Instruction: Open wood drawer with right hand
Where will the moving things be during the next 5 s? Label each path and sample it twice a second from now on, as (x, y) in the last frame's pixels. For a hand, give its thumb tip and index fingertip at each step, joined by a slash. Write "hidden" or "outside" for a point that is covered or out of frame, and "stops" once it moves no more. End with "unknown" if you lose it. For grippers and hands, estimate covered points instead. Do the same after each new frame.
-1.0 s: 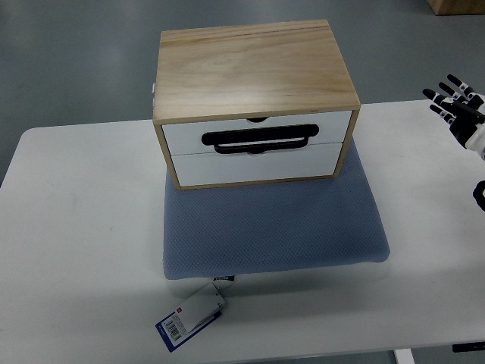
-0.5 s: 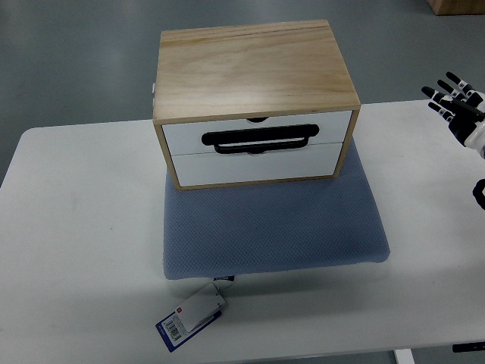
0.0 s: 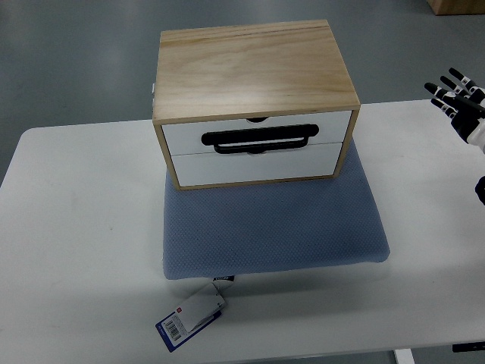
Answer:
right robot hand: (426, 86)/(450, 70) (426, 82)/(450, 67) (437, 69)/(461, 51) outside outside (365, 45)/(338, 7) (343, 82)/(310, 41) (305, 143)/(263, 98) (280, 174)/(236, 134) (273, 180)/(235, 136) (282, 184)/(246, 141)

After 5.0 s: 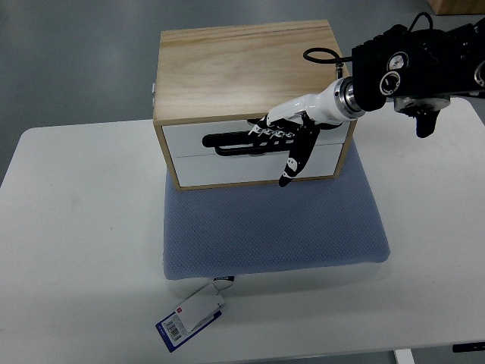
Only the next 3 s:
white wooden drawer with black handle: (258, 135) (260, 144) (262, 150) stops
right robot hand: (282, 184)/(246, 141) (290, 196)/(247, 156) (297, 204)/(248, 167) (299, 189)/(246, 151) (324, 136)/(287, 106) (367, 69)/(357, 53) (410, 2)/(428, 0)

